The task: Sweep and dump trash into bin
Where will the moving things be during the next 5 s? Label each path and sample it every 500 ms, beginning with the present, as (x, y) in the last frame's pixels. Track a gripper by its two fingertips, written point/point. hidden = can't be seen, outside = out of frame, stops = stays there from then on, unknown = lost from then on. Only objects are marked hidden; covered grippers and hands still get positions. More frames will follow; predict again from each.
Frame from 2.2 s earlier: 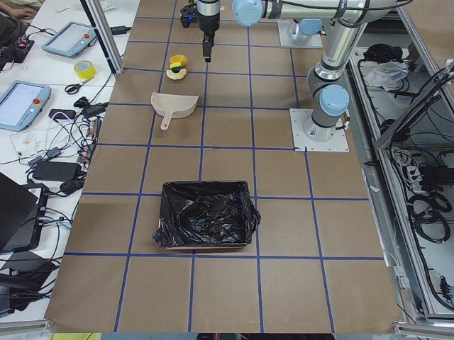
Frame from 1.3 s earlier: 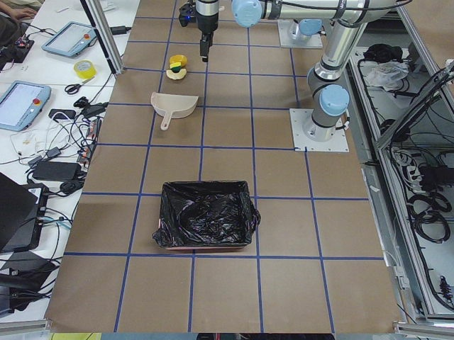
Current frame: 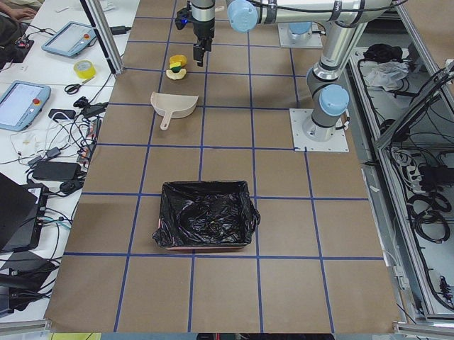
beige hand brush with black bristles: (197, 15) hidden hidden (197, 17) (192, 19) (188, 23) (188, 35) (187, 46) (188, 54) (188, 61) (187, 67)
robot's left gripper: (200, 67)/(208, 53) (180, 84)/(193, 72) (164, 100)/(182, 93) (155, 115)/(175, 113) (149, 120)/(169, 119) (151, 124)/(170, 122) (155, 124)/(172, 122) (159, 123)/(173, 122) (163, 123)/(170, 122) stops
robot's right gripper: (204, 1)/outside (214, 14)/(211, 7) (218, 17)/(215, 11) (217, 16)/(216, 14) (213, 17)/(212, 14) (209, 24)/(208, 21) (208, 38)/(208, 34) (207, 49)/(207, 46) (209, 57)/(209, 54) (209, 62)/(209, 59) (208, 66)/(208, 63)

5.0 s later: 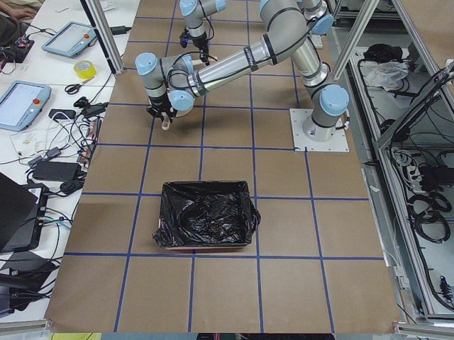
beige dustpan: (172, 106) (173, 104) (174, 102) (174, 101) (174, 101) (174, 101) (174, 101) (176, 103) (179, 109) (187, 127) (201, 152)
beige hand brush with black bristles: (187, 67) hidden hidden hidden hidden hidden (179, 66) (179, 43) (180, 21) (187, 13) (190, 10)
orange-yellow potato-shaped lump: hidden hidden hidden hidden hidden hidden hidden hidden (181, 103) (190, 122) (208, 148)
yellow and green sponge: hidden hidden hidden hidden hidden hidden hidden hidden (174, 102) (181, 121) (196, 147)
pale curved bread piece: hidden hidden hidden hidden hidden hidden hidden hidden hidden (182, 139) (192, 156)
robot's left gripper: (164, 122)/(171, 122) (165, 118)/(172, 118) (165, 117)/(172, 117) (165, 116)/(172, 116) (165, 116)/(172, 116) (166, 118)/(173, 118) (167, 117)/(173, 117) (166, 118)/(172, 117) (167, 129)/(175, 129) (174, 153)/(182, 153) (183, 178)/(192, 179)
robot's right gripper: (208, 67)/(208, 63) (207, 73)/(207, 70) (205, 78)/(205, 75) (204, 84)/(204, 81) (203, 90)/(203, 87) (204, 86)/(205, 83) (202, 72)/(203, 68) (196, 45)/(197, 42) (199, 22)/(200, 20) (207, 10)/(207, 8) (209, 11)/(209, 9)

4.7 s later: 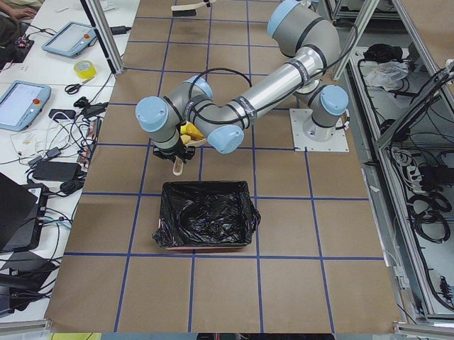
beige dustpan: (190, 135) (211, 166) (214, 184) (216, 200) (215, 212) (211, 216) (207, 221) (203, 219) (201, 217) stops
orange-yellow potato-shaped lump: (194, 130) (219, 163) (223, 185) (224, 204) (222, 218) (219, 221) (221, 220) (217, 208) (215, 202) stops
yellow and green sponge: (184, 130) (205, 161) (208, 179) (209, 195) (207, 206) (203, 208) (203, 210) (204, 207) (205, 201) (206, 192) (207, 184)
pale curved bread piece: (182, 139) (200, 170) (201, 187) (200, 202) (197, 212) (193, 213) (192, 213) (192, 208) (197, 201) (205, 195) (214, 188)
robot's left gripper: (177, 163)/(185, 163) (190, 194)/(199, 196) (193, 216)/(202, 219) (184, 232)/(192, 237) (173, 233)/(180, 239) (166, 231)/(173, 238) (164, 230)/(171, 237) (160, 222)/(166, 230) (161, 218)/(167, 225) (164, 213)/(170, 220) (167, 210)/(173, 218)
robot's right gripper: (209, 9)/(209, 7) (210, 12)/(210, 10) (210, 13)/(210, 11) (211, 14)/(211, 12) (212, 15)/(212, 13) (212, 16)/(212, 13) (212, 17)/(212, 13) (210, 15)/(211, 10) (206, 1)/outside outside outside

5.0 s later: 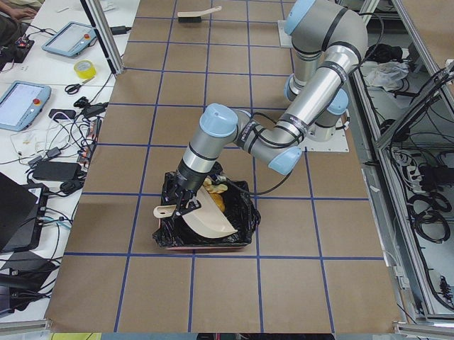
beige dustpan: (204, 214) (215, 210) (220, 201) (212, 173) (195, 138) (181, 115) (172, 103) (170, 100) (172, 104) stops
yellow and green sponge: (207, 184) hidden (218, 222) stops
pale curved bread piece: (214, 188) hidden hidden (204, 197) stops
robot's left gripper: (167, 210)/(173, 218) (178, 212)/(184, 220) (178, 205)/(185, 214) (175, 187)/(183, 194) (164, 153)/(173, 157) (156, 127)/(164, 128) (152, 117)/(160, 118) (154, 119)/(161, 119) (159, 118)/(165, 118) stops

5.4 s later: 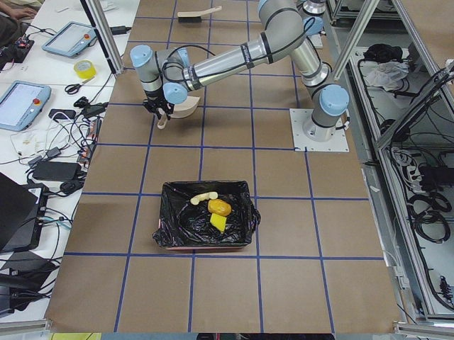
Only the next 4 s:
robot's left gripper: (161, 119)/(169, 119) (157, 107)/(171, 107) (162, 79)/(177, 76) (177, 60)/(191, 53) (200, 49)/(211, 39) (213, 50)/(220, 39) (208, 50)/(214, 39) stops

